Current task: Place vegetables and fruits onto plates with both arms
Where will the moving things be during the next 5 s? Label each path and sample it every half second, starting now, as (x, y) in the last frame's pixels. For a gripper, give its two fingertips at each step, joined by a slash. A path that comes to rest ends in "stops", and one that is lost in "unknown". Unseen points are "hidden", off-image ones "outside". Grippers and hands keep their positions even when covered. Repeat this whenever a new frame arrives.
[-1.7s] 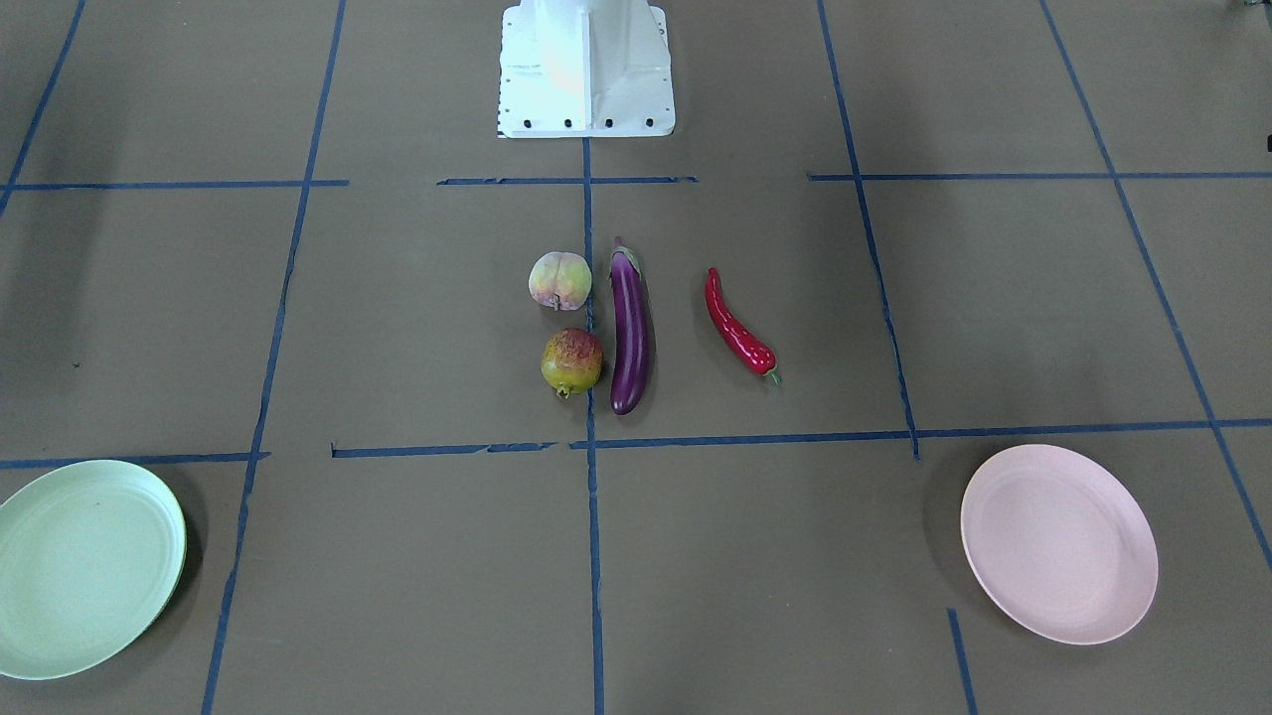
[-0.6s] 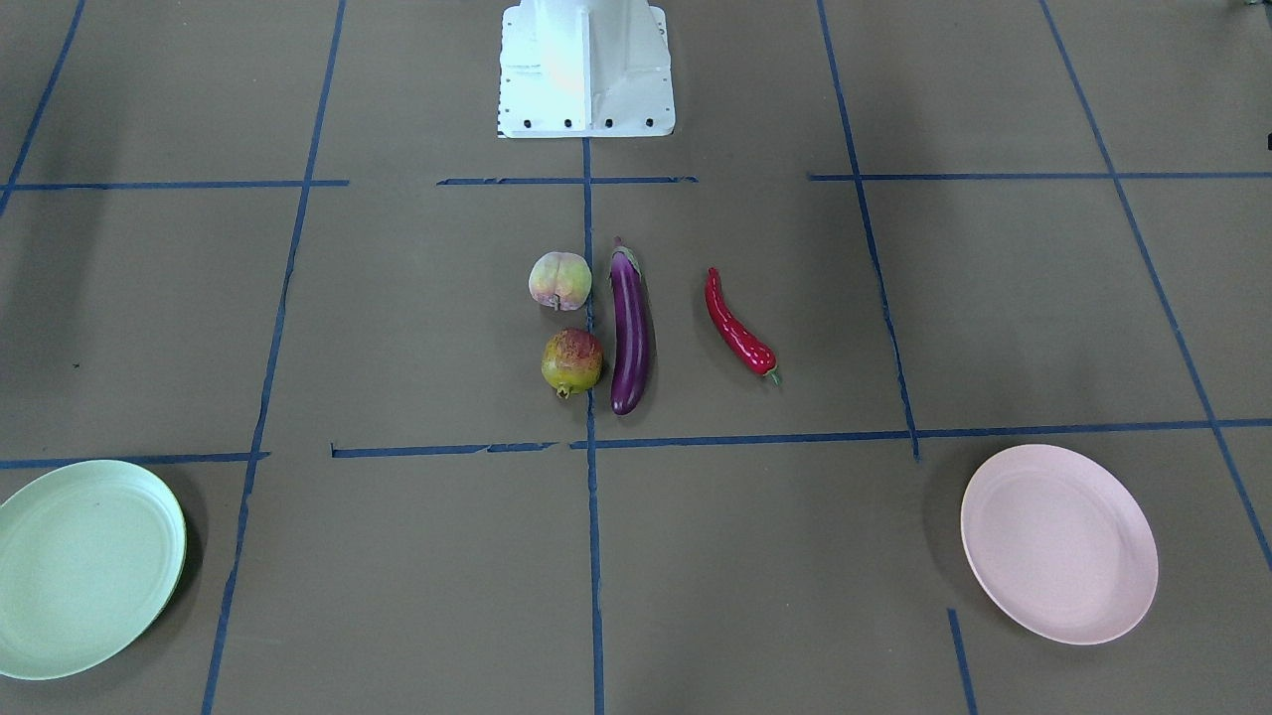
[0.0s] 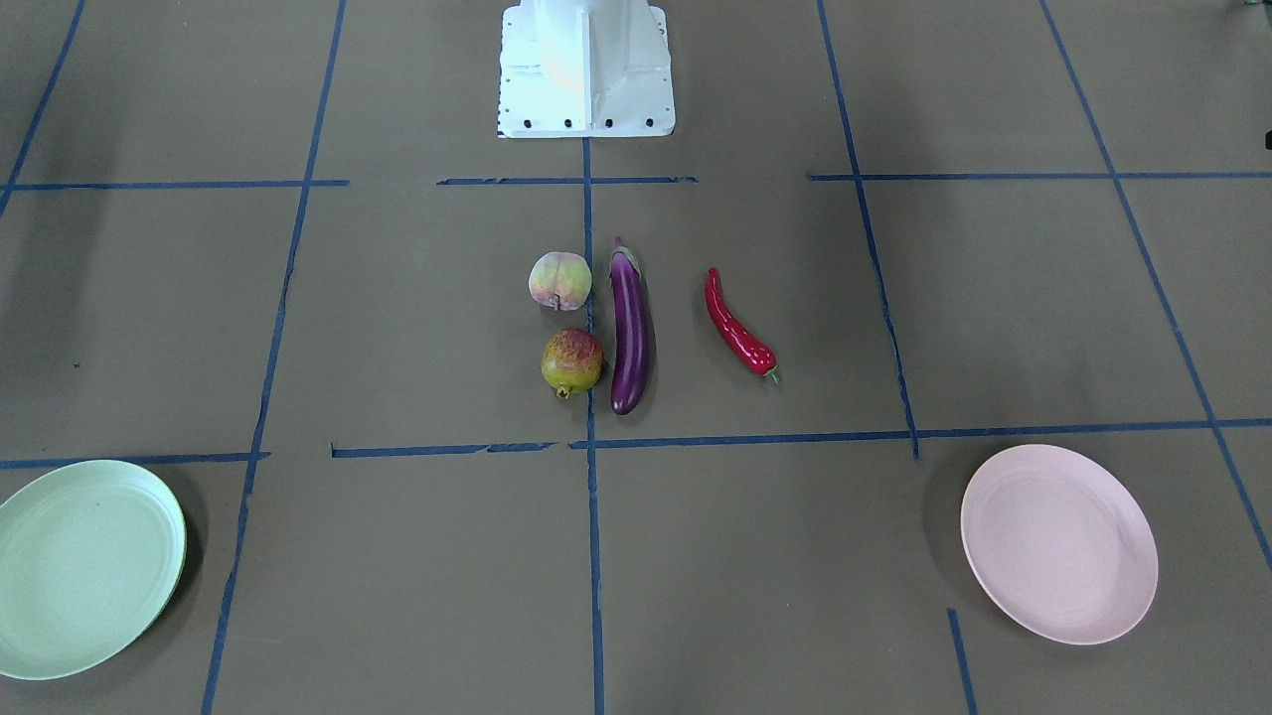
pale green-pink peach: (560, 280) (560, 280) (560, 280) (560, 280) (560, 280) (560, 280) (560, 280) (560, 280) (552, 279) (544, 279) (517, 286)
robot's left gripper: outside outside outside outside/(1261, 95) outside/(1255, 89) outside/(1255, 90) outside/(1255, 90) outside/(1255, 91) outside/(1255, 91) outside/(1216, 113) (1118, 188)/(1043, 163)
robot's right gripper: outside outside outside outside (299, 263)/(221, 253) (498, 249)/(422, 241) (577, 269)/(504, 266) (592, 294)/(523, 290) (591, 294)/(524, 288) (585, 292)/(527, 287) (485, 311)/(417, 305)

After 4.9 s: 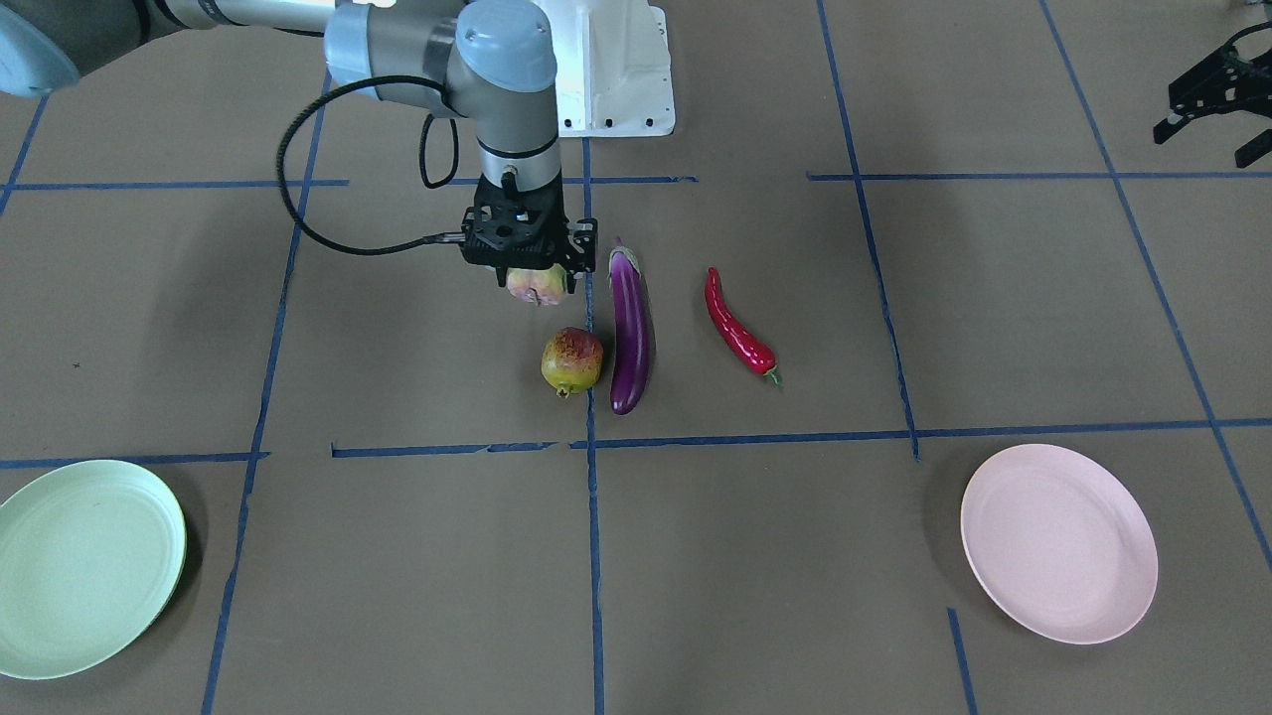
pale green-pink peach: (537, 278) (346, 357) (156, 437) hidden hidden hidden hidden (34, 534) stops
long purple eggplant: (630, 330) (630, 330) (630, 330) (630, 330) (630, 330) (660, 343) (746, 382) (833, 420) (1004, 502) (1097, 551) (1100, 560)
robot's left gripper: (1142, 185)/(1066, 160) (928, 209)/(853, 184) (776, 272)/(704, 255) (702, 328)/(634, 318) (672, 341)/(606, 332) (659, 334)/(607, 326) (656, 342)/(630, 340) (805, 396)/(779, 399) (1039, 505)/(1012, 514) (1126, 547)/(1099, 558) (1154, 547)/(1089, 573)
robot's right gripper: (502, 305)/(435, 299) (306, 368)/(227, 367) (139, 472)/(54, 477) (43, 536)/outside (18, 549)/outside (24, 545)/outside (46, 542)/outside (112, 533)/(19, 543) (355, 421)/(282, 416) (502, 343)/(439, 327) (597, 336)/(533, 316)

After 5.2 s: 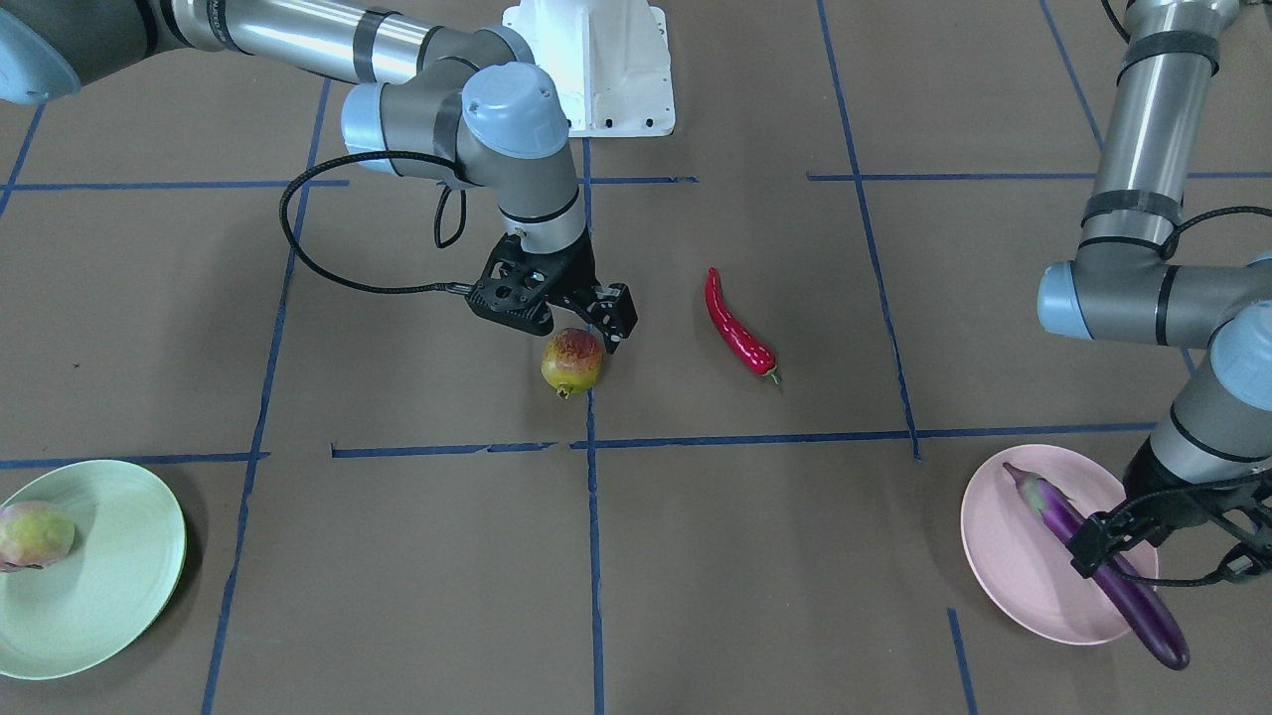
red-green pomegranate: (572, 362) (569, 362) (566, 362) (474, 402) (338, 462) (203, 522) (121, 547) (56, 562) stops
red chili pepper: (737, 330) (737, 330) (737, 330) (737, 330) (737, 330) (737, 330) (737, 330) (738, 330) (789, 362) (840, 394) (894, 432)
robot's left gripper: (1153, 544)/(1087, 572) (1143, 530)/(1079, 558) (1074, 512)/(1015, 541) (889, 442)/(835, 467) (786, 353)/(734, 381) (759, 311)/(706, 338) (755, 307)/(703, 334) (757, 310)/(710, 336) (750, 326)/(718, 344) (768, 357)/(753, 366) (912, 434)/(894, 444)
robot's right gripper: (612, 350)/(548, 329) (603, 364)/(538, 344) (598, 376)/(538, 356) (556, 416)/(502, 399) (380, 495)/(317, 482) (193, 544)/(125, 532) (102, 571)/(33, 559) (100, 567)/(13, 554) (113, 546)/(25, 535) (133, 515)/(50, 504) (132, 432)/(54, 427)

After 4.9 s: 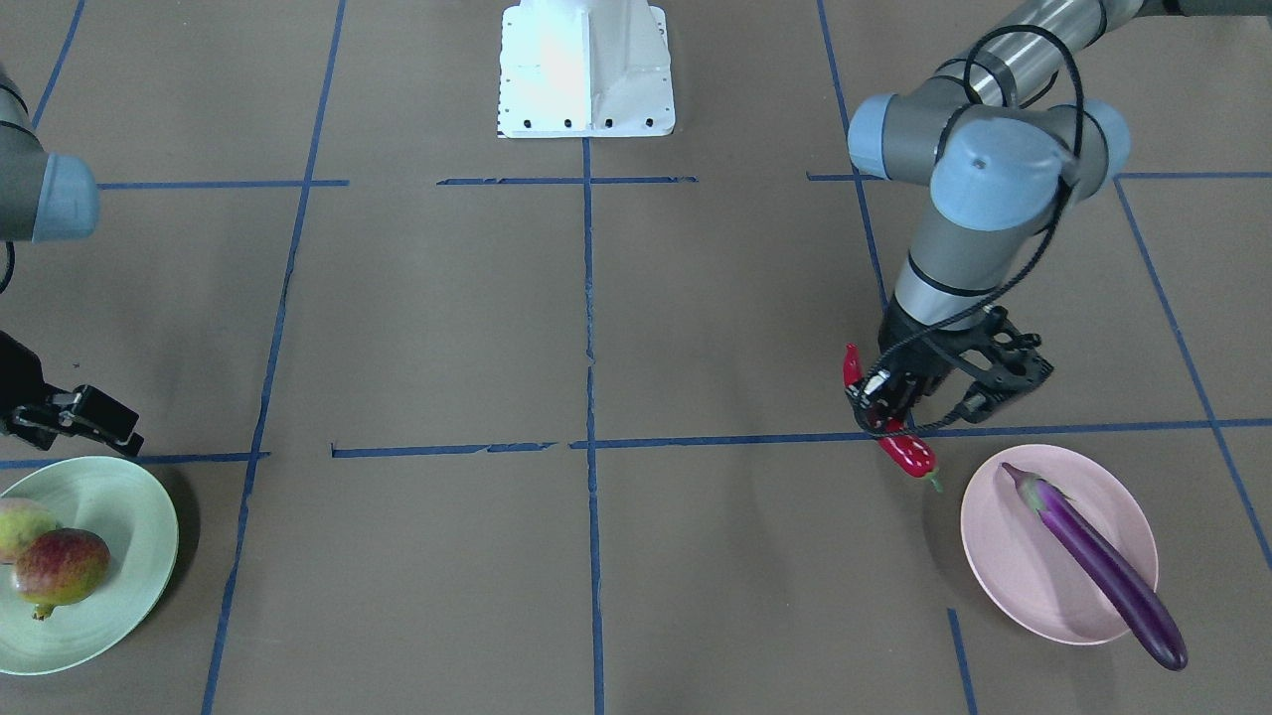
red chili pepper: (886, 423) (959, 506) (1013, 568) stops
robot's left gripper: (893, 424)/(876, 434) (1041, 523)/(1023, 533) (1071, 563)/(1035, 583) (1106, 508)/(1038, 533) (1114, 343)/(1042, 350) (1219, 179)/(1129, 172) outside/(1209, 104) outside outside outside outside
robot's right gripper: (133, 445)/(54, 439) (120, 345)/(46, 343) (125, 315)/(53, 313) (102, 296)/(32, 295) outside outside outside outside outside outside outside

